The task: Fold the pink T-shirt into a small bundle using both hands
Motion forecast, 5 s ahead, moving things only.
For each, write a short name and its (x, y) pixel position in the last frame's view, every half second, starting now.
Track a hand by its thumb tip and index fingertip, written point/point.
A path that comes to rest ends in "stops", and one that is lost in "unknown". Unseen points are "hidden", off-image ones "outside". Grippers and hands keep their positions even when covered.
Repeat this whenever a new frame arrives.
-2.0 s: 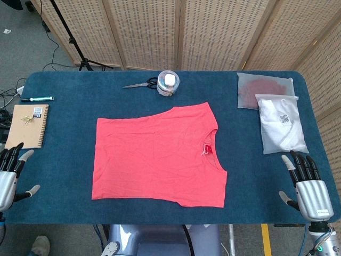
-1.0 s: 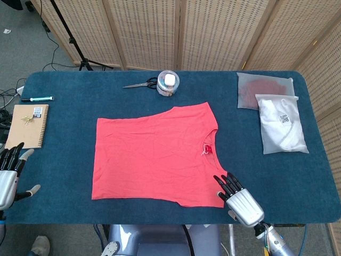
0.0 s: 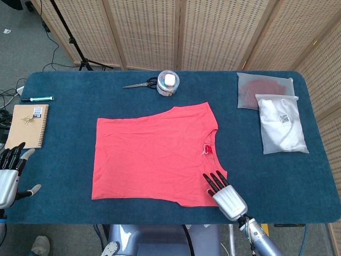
left robot hand: (40, 185)/(34, 150) (41, 186)/(36, 150) (56, 195)/(54, 159) (74, 203)/(76, 178) (87, 205)/(89, 187) (91, 201)/(93, 186) (95, 201)/(97, 186) (97, 197)/(100, 185) (97, 195)/(99, 190) (96, 193)/(99, 190) (92, 194)/(95, 191)
right robot hand: (218, 205)/(208, 191) (214, 199)/(207, 190) (211, 198)/(205, 193) (210, 198)/(204, 194) (209, 198)/(204, 193) (210, 197)/(205, 193) (210, 197)/(206, 193) (210, 197)/(206, 193) (210, 197)/(206, 193) (211, 196)/(207, 193) (209, 202)/(205, 198)

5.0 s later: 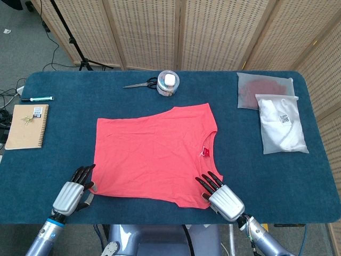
pink T-shirt: (159, 158) (159, 175) (159, 185) (159, 174) (159, 165) (159, 161) (159, 158) (160, 157) stops
left robot hand: (92, 194)/(95, 191) (88, 210)/(92, 207) (89, 218)/(93, 215) (84, 194)/(87, 190) (84, 172)/(87, 169) (87, 160)/(90, 157) (91, 154)/(93, 150) (93, 150)/(95, 146) (97, 150)/(97, 129) (91, 150)/(93, 128) (84, 157)/(90, 136)
right robot hand: (209, 202)/(205, 198) (210, 225)/(205, 222) (213, 236)/(208, 234) (218, 205)/(214, 201) (208, 174)/(204, 170) (207, 152)/(204, 148) (210, 139)/(207, 135) (212, 134)/(210, 130) (214, 139)/(207, 109) (218, 146)/(211, 111) (241, 174)/(235, 137)

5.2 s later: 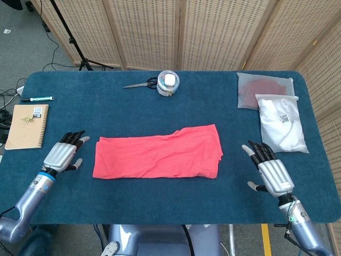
pink T-shirt: (160, 154) (160, 154) (160, 154) (160, 154) (161, 155) (157, 155) (130, 153) (96, 153) (88, 152) (100, 151) (111, 151)
left robot hand: (82, 159)/(89, 138) (89, 152)/(98, 132) (94, 155)/(103, 132) (97, 153)/(105, 138) (97, 150)/(101, 145) (92, 147)/(95, 144) (62, 143)/(65, 140) (23, 142)/(26, 139) (23, 132)/(26, 129) (65, 122)/(69, 119) (108, 124)/(113, 121)
right robot hand: (249, 183)/(243, 146) (252, 185)/(248, 147) (252, 183)/(250, 146) (252, 183)/(250, 146) (251, 184)/(249, 146) stops

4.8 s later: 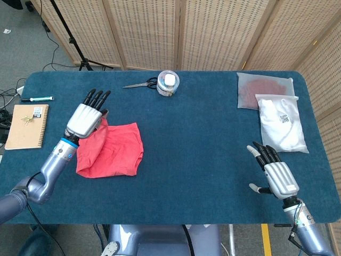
pink T-shirt: (109, 150) (113, 151) stops
left robot hand: (101, 121)/(105, 117) (124, 132)/(128, 129) (119, 140)/(131, 110) (115, 145)/(121, 122) (117, 134)/(121, 120) (120, 131)/(123, 123) (121, 132)/(121, 128) (123, 137)/(124, 134) (129, 148)/(131, 143) (138, 155)/(140, 149) (142, 164)/(154, 137)

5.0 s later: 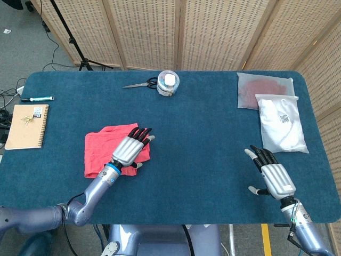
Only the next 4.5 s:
left robot hand: (142, 164)/(154, 137) (132, 158)/(143, 129) (134, 158)/(145, 128) (138, 163)/(150, 133) (137, 158)/(149, 129) (139, 161)/(152, 132) (140, 167)/(155, 140) (139, 170)/(154, 143) (132, 159)/(143, 127) (84, 159)/(83, 124)
right robot hand: (249, 187)/(245, 150) (249, 188)/(244, 151) (249, 188)/(245, 151) (249, 188)/(245, 151) (249, 188)/(245, 151) (250, 188)/(246, 150) (249, 188)/(245, 151) (249, 188)/(245, 151) (249, 188)/(245, 151) (254, 182)/(251, 145)

